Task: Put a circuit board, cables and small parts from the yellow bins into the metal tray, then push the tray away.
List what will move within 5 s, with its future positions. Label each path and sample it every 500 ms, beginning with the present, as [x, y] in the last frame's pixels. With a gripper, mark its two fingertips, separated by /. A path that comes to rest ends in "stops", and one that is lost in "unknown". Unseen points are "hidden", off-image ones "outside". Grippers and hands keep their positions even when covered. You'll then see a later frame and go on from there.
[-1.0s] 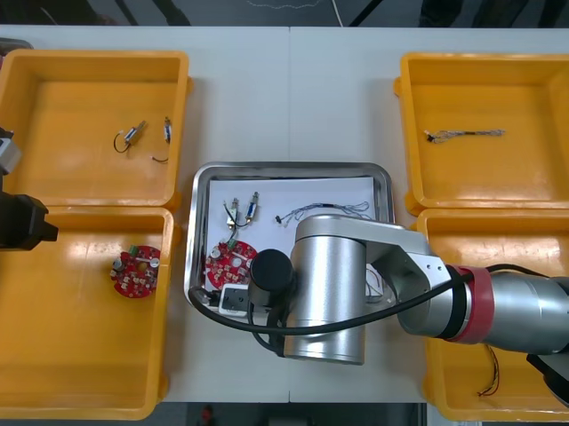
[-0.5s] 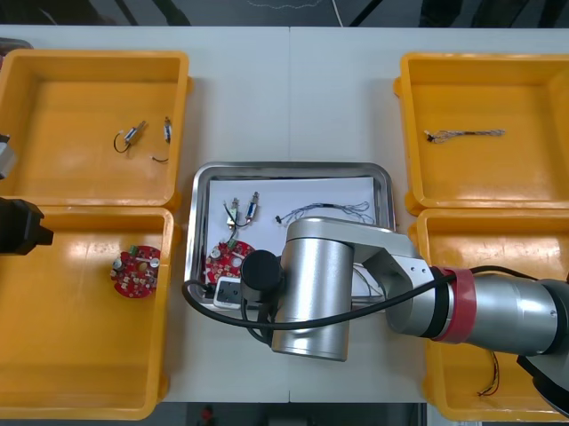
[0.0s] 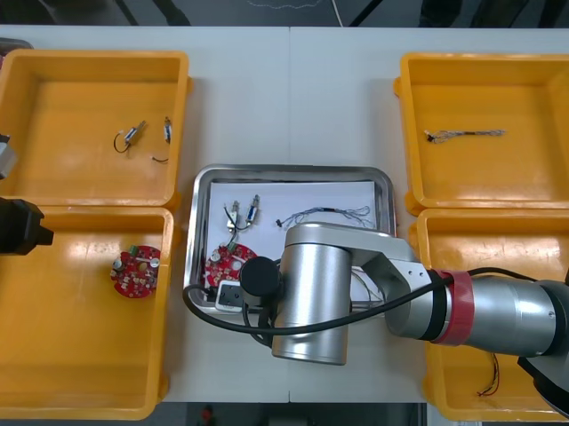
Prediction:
metal tray with white liner: [290, 237] [293, 231] [291, 202] [291, 173] [296, 146] [294, 126] [291, 109] [291, 94] [294, 87] stops
round red circuit board: [231, 268] [233, 256] [233, 229] [234, 202] [241, 173] [239, 155] [235, 138] [238, 123] [244, 114] stops
small wired metal part: [232, 218] [238, 207] [235, 183] [233, 159] [240, 135] [240, 115] [238, 98] [239, 83] [241, 76] stops
small wired metal part: [252, 212] [257, 201] [254, 177] [253, 152] [258, 128] [257, 110] [254, 93] [257, 79] [259, 69] stops
gray cable bundle: [325, 216] [329, 210] [325, 182] [323, 154] [327, 129] hidden hidden hidden [324, 72] hidden hidden
red, yellow and black cable: [331, 275] [331, 271] [329, 238] [328, 207] [332, 179] [329, 159] [325, 142] [325, 127] [327, 118] hidden hidden
robot's right gripper: [282, 316]/[284, 306] [281, 306]/[282, 296] [282, 273]/[282, 265] [285, 237]/[286, 230] [292, 204]/[292, 197] [281, 185]/[281, 179] [282, 169]/[282, 163] [284, 154]/[284, 147] [287, 143]/[287, 137] [288, 152]/[289, 126] [281, 165]/[285, 136]

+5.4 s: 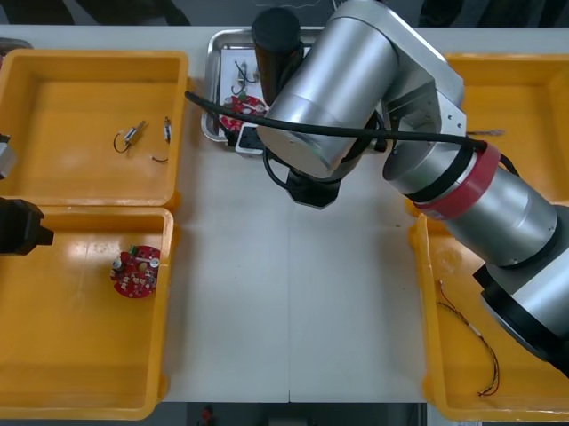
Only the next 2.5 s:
robot's right gripper: [310, 192]/[318, 162] [353, 186]/[368, 156] [441, 174]/[468, 152] [497, 207]/[531, 199] [531, 242]/[566, 242] [538, 255]/outside

